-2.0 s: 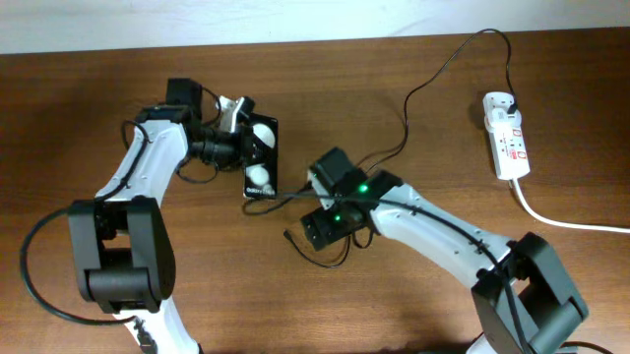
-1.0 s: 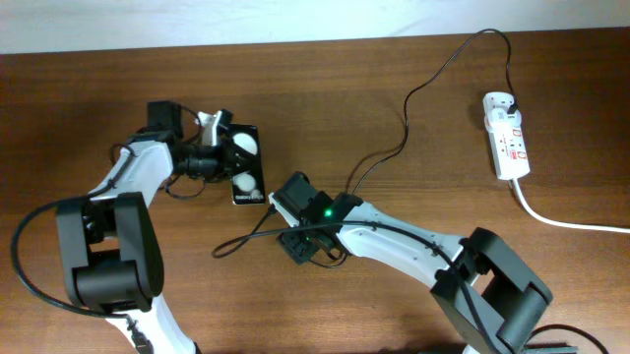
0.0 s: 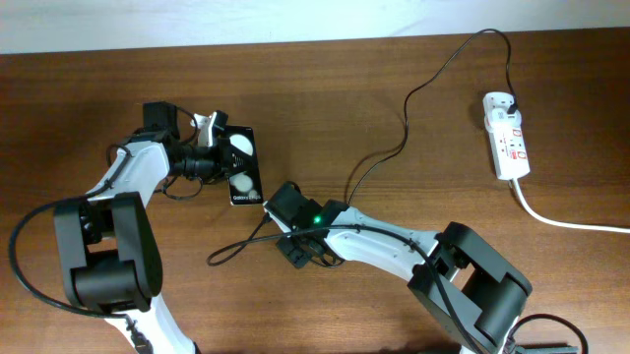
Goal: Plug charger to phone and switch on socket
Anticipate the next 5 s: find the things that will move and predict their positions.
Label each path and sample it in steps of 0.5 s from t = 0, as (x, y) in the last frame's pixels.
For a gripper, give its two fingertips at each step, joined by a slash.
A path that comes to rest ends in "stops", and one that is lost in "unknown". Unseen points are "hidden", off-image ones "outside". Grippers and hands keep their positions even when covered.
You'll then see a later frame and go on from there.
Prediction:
black Galaxy smartphone: (242, 166) (233, 168) (224, 176) (231, 166) (234, 163) (232, 153) (231, 151) (231, 149) (239, 161) (246, 172) (256, 183)
black charger cable: (404, 143) (401, 143) (399, 148) (401, 150) (395, 152) stops
robot's left gripper: (256, 163)/(256, 162) (257, 162)/(257, 162) (240, 171)/(240, 170) (249, 159)/(249, 159) (246, 156)/(246, 156) (245, 146)/(245, 145) (246, 144)/(246, 144) (246, 143)/(246, 143) (251, 138)/(252, 137) (260, 152)/(260, 151) (263, 178)/(263, 177)
robot's right gripper: (292, 246)/(295, 243) (293, 245)/(293, 245) (284, 242)/(284, 242) (293, 240)/(293, 240) (283, 239)/(283, 239) (254, 218)/(255, 218) (258, 211)/(258, 211) (258, 208)/(258, 208) (261, 200)/(261, 200) (262, 204)/(301, 196) (338, 218)/(381, 219)

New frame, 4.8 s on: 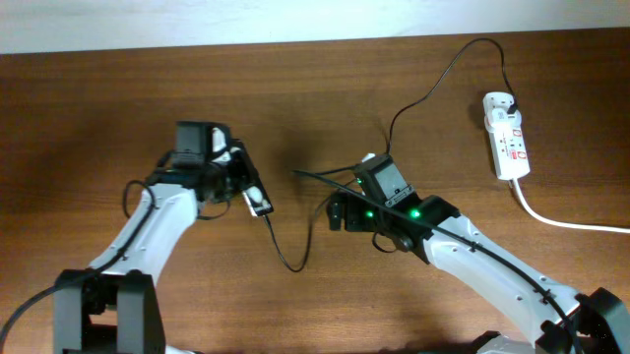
black Galaxy smartphone: (250, 179) (264, 189) (269, 193) (267, 194) (272, 194) (277, 193) stops
robot's left gripper: (253, 173)/(253, 173) (270, 187)/(270, 187) (275, 188)/(275, 188) (266, 191)/(283, 185) (260, 196)/(289, 186) (260, 193)/(289, 183) (218, 195)/(250, 173) stops
robot's right gripper: (327, 208)/(369, 208) (338, 218)/(381, 219) (338, 218)/(381, 219) (338, 218)/(381, 219) (338, 218)/(382, 219) (338, 218)/(382, 219) (338, 218)/(382, 219) (338, 218)/(382, 219) (338, 218)/(382, 219) (353, 209)/(400, 213) (456, 146)/(502, 175)

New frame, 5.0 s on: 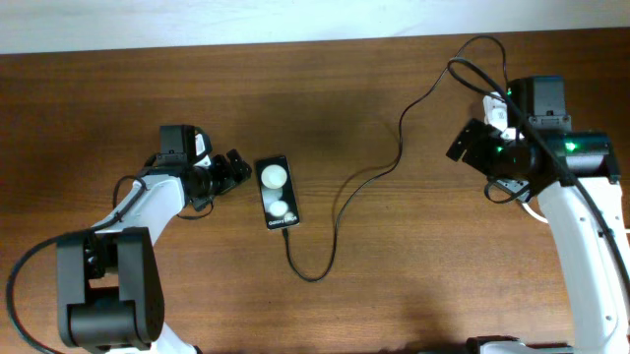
robot's right gripper: (456, 146)/(502, 175) (447, 164)/(491, 189) (453, 153)/(498, 178) (529, 155)/(564, 191) (521, 143)/(551, 176) (522, 131)/(550, 164) (519, 134)/(546, 167) (516, 135)/(543, 168) (518, 130)/(545, 163) (512, 134)/(540, 166) (530, 137)/(556, 171)

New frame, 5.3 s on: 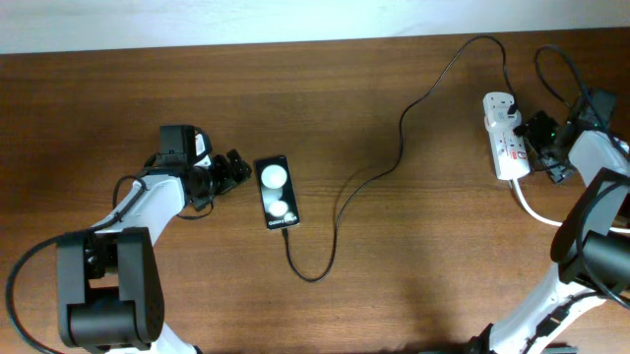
robot's left gripper: (218, 192)/(250, 170) (218, 192)/(250, 170) (218, 192)/(250, 170) (218, 192)/(250, 170) (218, 192)/(250, 170) (211, 173)/(244, 152) (195, 185)/(238, 168) (220, 188)/(264, 197) (201, 241)/(246, 246) (167, 224)/(221, 226) (163, 224)/(218, 225)
robot's right gripper: (520, 130)/(546, 163) (517, 129)/(543, 161) (514, 133)/(543, 164) (504, 142)/(541, 162) stops

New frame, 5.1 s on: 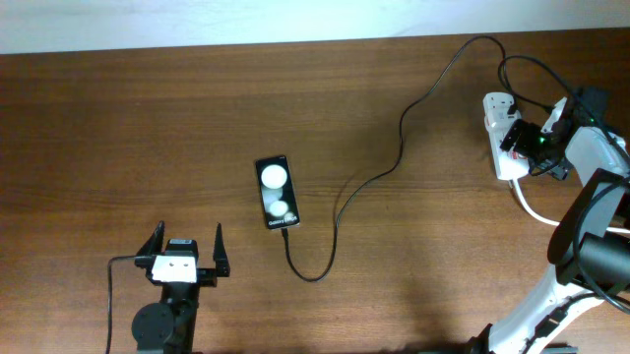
robot's right gripper: (504, 143)/(541, 163) (503, 143)/(541, 163) (503, 143)/(541, 163) (555, 90)/(605, 113) (463, 99)/(513, 107) (444, 175)/(489, 184) (441, 217)/(486, 224) (417, 215)/(460, 214) (418, 229)/(460, 226) (420, 236)/(464, 232) (428, 219)/(476, 213)

